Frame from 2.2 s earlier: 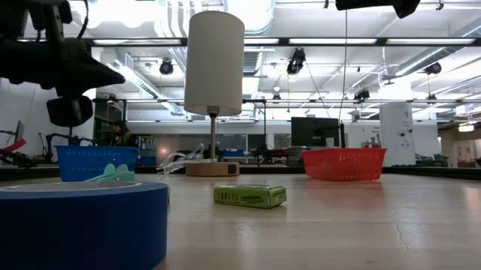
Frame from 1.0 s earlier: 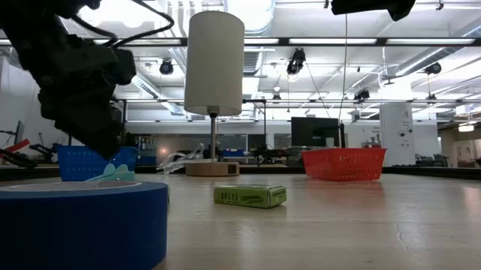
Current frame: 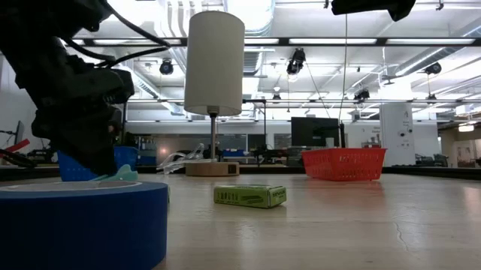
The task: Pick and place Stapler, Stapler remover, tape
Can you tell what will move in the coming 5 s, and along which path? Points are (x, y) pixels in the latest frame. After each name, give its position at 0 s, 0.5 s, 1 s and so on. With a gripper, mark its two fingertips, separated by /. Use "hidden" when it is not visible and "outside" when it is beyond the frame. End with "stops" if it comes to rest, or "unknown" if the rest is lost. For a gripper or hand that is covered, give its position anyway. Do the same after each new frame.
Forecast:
teal staple remover: (115, 176) (140, 165) (198, 82) hidden hidden hidden hidden hidden hidden (331, 122) (343, 139)
robot's left gripper: (110, 170)/(115, 167) (127, 160)/(127, 160) (201, 72)/(201, 72) outside outside outside outside outside outside outside outside
robot's right gripper: (333, 8)/(334, 11) (333, 9)/(334, 12) (334, 11)/(334, 14) outside outside outside outside outside (298, 17)/(298, 17) (327, 101)/(327, 101) (350, 137)/(350, 137)

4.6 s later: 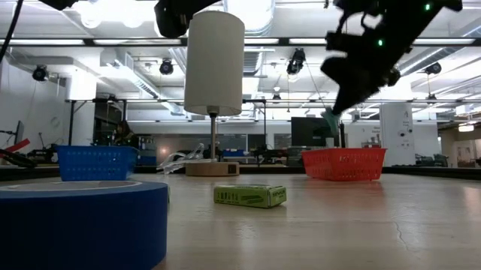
teal staple remover: (331, 122) (346, 143) (348, 154) hidden hidden hidden hidden hidden hidden hidden hidden
green staple box: (250, 196) (250, 196) (250, 196) (250, 196) (250, 196) (250, 196) (251, 195) (251, 194) (250, 193) (230, 174) (198, 144)
robot's left gripper: outside outside (237, 23)/(242, 2) (231, 53)/(230, 35) (236, 101)/(230, 91) (262, 160)/(254, 161) (258, 183)/(251, 189) (257, 184)/(252, 188) (257, 184)/(255, 187) (257, 182)/(257, 185) (229, 157)/(229, 160)
robot's right gripper: (334, 112)/(334, 112) (350, 138)/(350, 138) (356, 145)/(356, 145) (344, 141)/(349, 140) (329, 111)/(334, 111) (330, 89)/(332, 90) stops

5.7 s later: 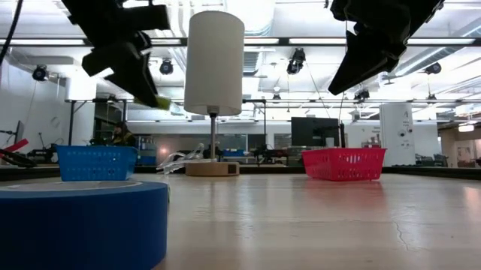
green staple box: (153, 101) (121, 123) hidden hidden hidden hidden hidden hidden hidden hidden hidden
robot's left gripper: (155, 93)/(153, 98) (117, 116)/(119, 120) (94, 145)/(103, 146) (101, 155)/(111, 155) (102, 158)/(112, 157) (112, 147)/(125, 145) (163, 93)/(165, 80) (158, 103)/(147, 87) (154, 166)/(144, 160) (149, 201)/(139, 203) (156, 196)/(150, 201)

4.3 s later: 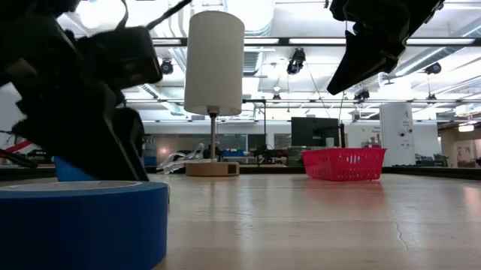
green staple box: (139, 195) (143, 194) (144, 193) (132, 147) (111, 130) (96, 121) (101, 140) hidden hidden hidden hidden
robot's left gripper: (150, 187)/(139, 185) (156, 196)/(149, 201) (156, 191)/(152, 194) (142, 140)/(140, 142) (116, 99)/(120, 100) (93, 122)/(102, 122) (99, 141)/(109, 142) (102, 161)/(112, 161) (105, 156)/(116, 157) (104, 149)/(117, 149) (116, 127)/(126, 117)

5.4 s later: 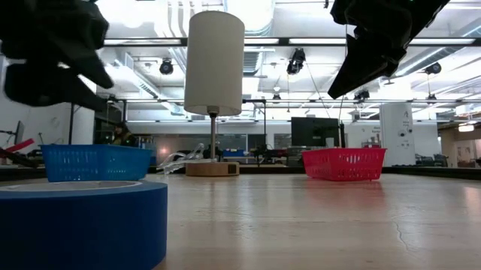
green staple box: hidden hidden hidden hidden hidden hidden hidden hidden hidden (36, 193) (83, 147)
robot's left gripper: (102, 101)/(109, 79) (17, 163)/(29, 142) (11, 192)/(28, 175) (40, 180)/(53, 163) (48, 181)/(61, 170) (43, 182)/(62, 162) (37, 207)/(48, 197) (55, 201)/(47, 205) (54, 194)/(35, 204) (58, 185)/(49, 191) (95, 152)/(93, 155)

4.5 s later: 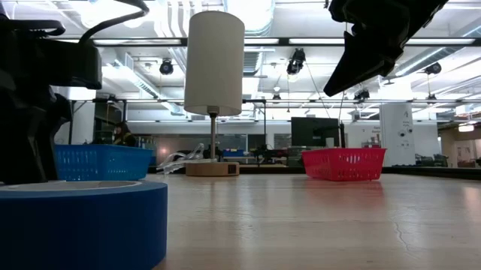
green staple box: (36, 193) (83, 147) (104, 134) (108, 143) hidden hidden hidden hidden hidden hidden hidden
robot's left gripper: (58, 185)/(49, 191) (95, 152)/(93, 155) (122, 100)/(128, 101) (121, 137)/(126, 139) (113, 156)/(118, 159) (116, 155)/(121, 158) (121, 143)/(130, 146) (159, 95)/(162, 84) (165, 40)/outside (154, 133)/(116, 94) (158, 168)/(125, 156)

